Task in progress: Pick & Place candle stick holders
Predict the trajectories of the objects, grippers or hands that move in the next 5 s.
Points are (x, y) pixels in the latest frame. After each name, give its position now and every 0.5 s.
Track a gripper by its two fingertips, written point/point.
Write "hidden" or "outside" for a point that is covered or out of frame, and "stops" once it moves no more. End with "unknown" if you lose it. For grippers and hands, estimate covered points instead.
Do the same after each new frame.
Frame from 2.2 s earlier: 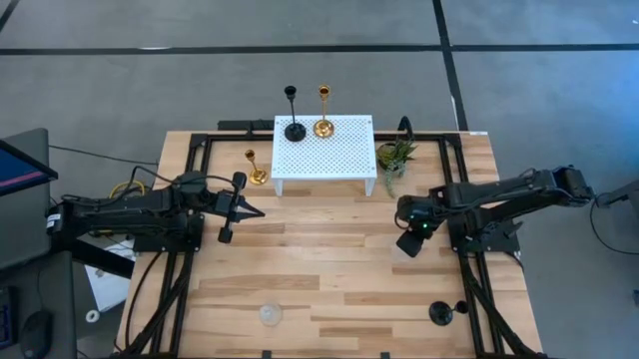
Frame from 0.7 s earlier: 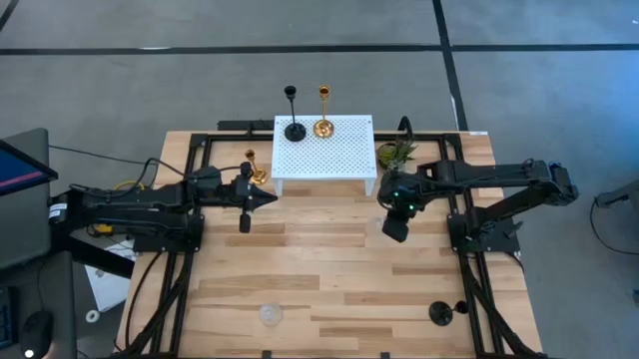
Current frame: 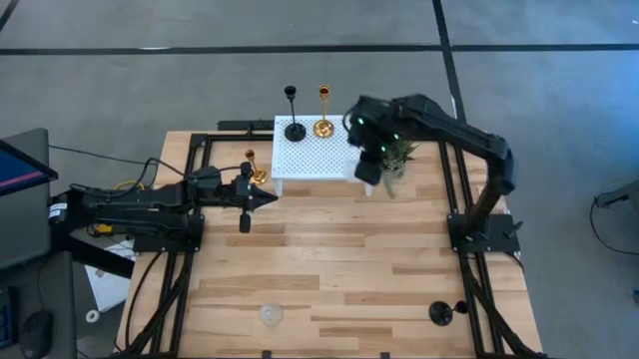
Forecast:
clear glass candle holder: (355, 169) (355, 153) (355, 153) (355, 153) (355, 153) (355, 153) (355, 153) (355, 153) (355, 149) (355, 141) (355, 136)
robot's right gripper: (361, 164)/(361, 163) (361, 148)/(361, 147) (354, 146)/(356, 142) (356, 139)/(358, 135) (356, 127)/(358, 123) (356, 156)/(356, 156) (359, 169)/(359, 169) (357, 166)/(357, 166) (352, 159)/(352, 159) (351, 153)/(351, 153) (353, 142)/(353, 142)

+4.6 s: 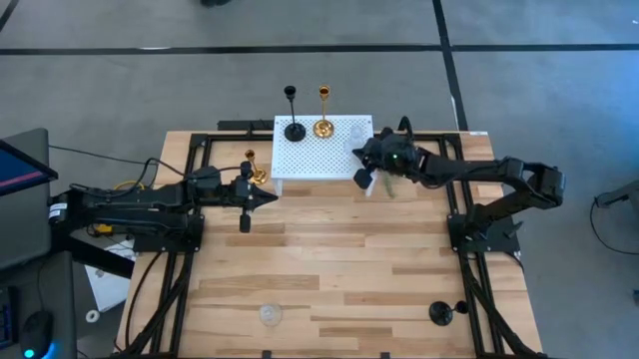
clear glass candle holder: (355, 140) (354, 135) (354, 132) (354, 128) (352, 123) stops
robot's left gripper: (278, 198)/(278, 198) (278, 198)/(278, 198) (278, 198)/(278, 198) (278, 198)/(278, 198) (278, 198)/(278, 198) (278, 198)/(278, 198) (267, 187)/(267, 187) (263, 203)/(263, 203) stops
robot's right gripper: (352, 150)/(352, 150) (353, 140)/(353, 140) (355, 135)/(355, 135) (353, 132)/(353, 132) (353, 140)/(353, 140) (372, 162)/(372, 162) (380, 181)/(380, 181) (378, 191)/(378, 191) (389, 230)/(389, 230) (430, 237)/(430, 237) (458, 265)/(458, 265)

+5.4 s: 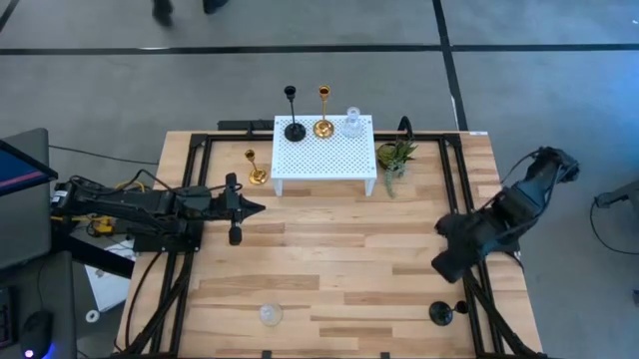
black candlestick holder: (446, 312) (446, 312) (446, 312) (446, 312) (446, 312) (446, 312) (447, 311) (450, 291) (413, 266) (373, 239) (341, 231)
robot's left gripper: (265, 207)/(265, 207) (265, 207)/(265, 207) (265, 206)/(265, 207) (266, 213)/(266, 214) (267, 214)/(267, 214) (267, 213)/(267, 213) (267, 213)/(267, 213) (269, 217)/(269, 217) (282, 225)/(282, 226) (306, 228)/(306, 228) (318, 228)/(317, 234)
robot's right gripper: (449, 270)/(449, 270) (456, 288)/(456, 288) (460, 301)/(460, 301) (471, 311)/(471, 311) (466, 310)/(471, 306) (470, 310)/(475, 306) (466, 307)/(467, 305) (459, 299)/(459, 299) (425, 275)/(425, 275) (385, 246)/(385, 246) (360, 233)/(360, 233)

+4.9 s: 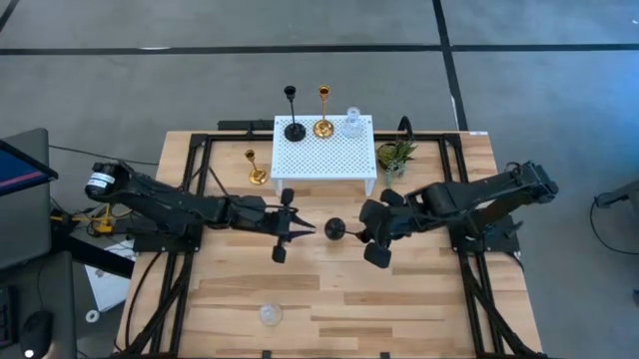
black candlestick holder: (343, 231) (329, 229) (323, 230) (323, 230) (323, 230) (319, 225) (294, 200) (284, 187) (287, 174) (290, 160) (292, 152)
robot's left gripper: (315, 228)/(315, 232) (328, 227)/(326, 239) (333, 229)/(331, 241) (332, 234)/(332, 236) (332, 233)/(332, 234) (332, 232)/(332, 233) (305, 197)/(305, 198) (290, 182)/(290, 183) (291, 170)/(291, 170) (294, 141)/(295, 141) (296, 137)/(297, 138)
robot's right gripper: (364, 234)/(364, 234) (351, 230)/(351, 230) (344, 230)/(344, 230) (344, 231)/(344, 231) (345, 234)/(345, 234) (368, 227)/(368, 223) (385, 219)/(385, 218) (387, 223)/(387, 223) (384, 221)/(384, 221) (388, 213)/(388, 213) (391, 208)/(391, 208)

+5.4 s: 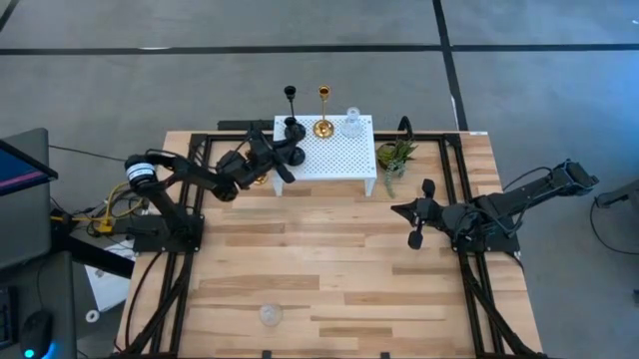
robot's left gripper: (298, 138)/(298, 139) (298, 138)/(299, 140) (294, 133)/(299, 140) (293, 134)/(301, 145) (281, 138)/(289, 149) (279, 162)/(283, 173) (281, 169)/(283, 174) (283, 174)/(285, 178) (284, 174)/(286, 179) (287, 191)/(287, 197) (281, 193)/(281, 193)
robot's right gripper: (391, 208)/(391, 208) (391, 208)/(391, 208) (391, 210)/(391, 210) (391, 210)/(391, 210) (391, 210)/(391, 210) (392, 206)/(392, 206) (391, 204)/(391, 204) (391, 190)/(391, 190) (391, 190)/(391, 190) (390, 193)/(390, 193) (389, 203)/(389, 203)

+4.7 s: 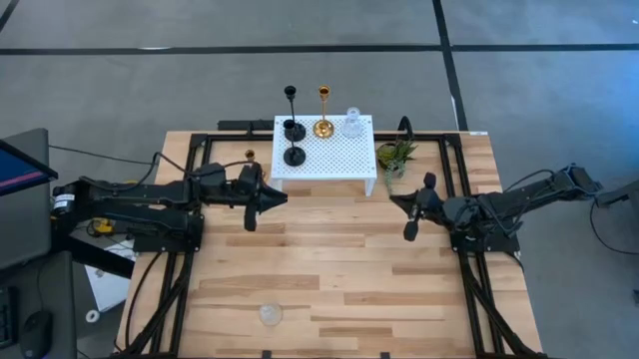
robot's left gripper: (287, 196)/(287, 199) (266, 188)/(266, 188) (248, 182)/(248, 182) (248, 181)/(248, 181) (249, 173)/(249, 173) (250, 174)/(250, 174) (252, 173)/(254, 175) (250, 166)/(259, 174) (256, 161)/(265, 169) (260, 166)/(263, 169) (257, 172)/(257, 172)

